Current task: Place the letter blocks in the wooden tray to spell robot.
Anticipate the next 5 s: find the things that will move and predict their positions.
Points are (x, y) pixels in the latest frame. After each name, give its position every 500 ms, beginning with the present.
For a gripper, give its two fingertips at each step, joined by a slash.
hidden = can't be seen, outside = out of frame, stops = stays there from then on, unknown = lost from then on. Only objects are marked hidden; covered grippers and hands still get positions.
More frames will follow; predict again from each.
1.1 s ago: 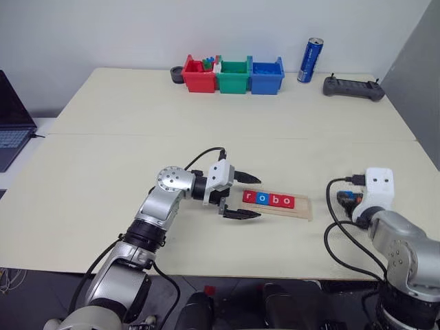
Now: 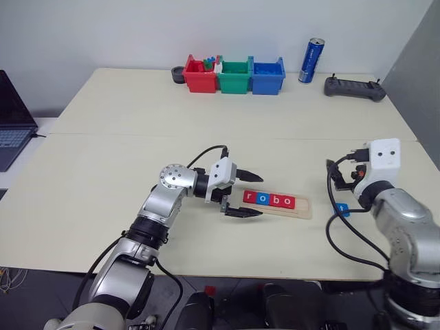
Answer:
blue letter t block: (342, 210) (342, 209) (339, 207) (335, 204) (318, 201) (301, 199) (303, 201) (302, 204) stops
right gripper: (327, 160)/(364, 145) (316, 200)/(332, 180) (324, 205)/(334, 188) (333, 210)/(336, 196) (317, 209)/(319, 196) (301, 207)/(302, 193) (303, 208)/(305, 194) (303, 220)/(303, 192) (312, 209)/(314, 194) (311, 206)/(312, 202) (307, 205)/(308, 203)

